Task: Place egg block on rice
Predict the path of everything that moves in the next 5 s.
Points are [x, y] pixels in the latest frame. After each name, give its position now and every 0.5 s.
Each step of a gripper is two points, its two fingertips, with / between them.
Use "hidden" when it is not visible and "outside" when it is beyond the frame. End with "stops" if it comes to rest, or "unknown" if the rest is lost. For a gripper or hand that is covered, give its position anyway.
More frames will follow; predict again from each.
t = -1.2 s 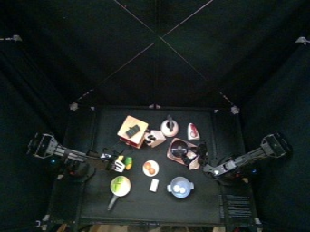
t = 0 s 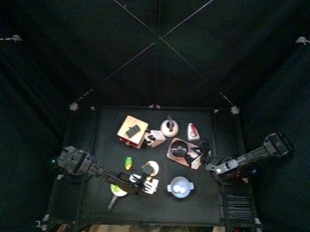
yellow egg block: [149, 179] [154, 183] stops
left gripper: [155, 186]/[144, 179] [158, 189]/[149, 184] [159, 190]/[150, 185] [159, 190]/[150, 185] [159, 191]/[151, 185] [159, 191]/[151, 186] [160, 191]/[150, 185] [160, 191]/[149, 184] [161, 191]/[148, 183] [159, 191]/[147, 183] [158, 191]/[147, 183]

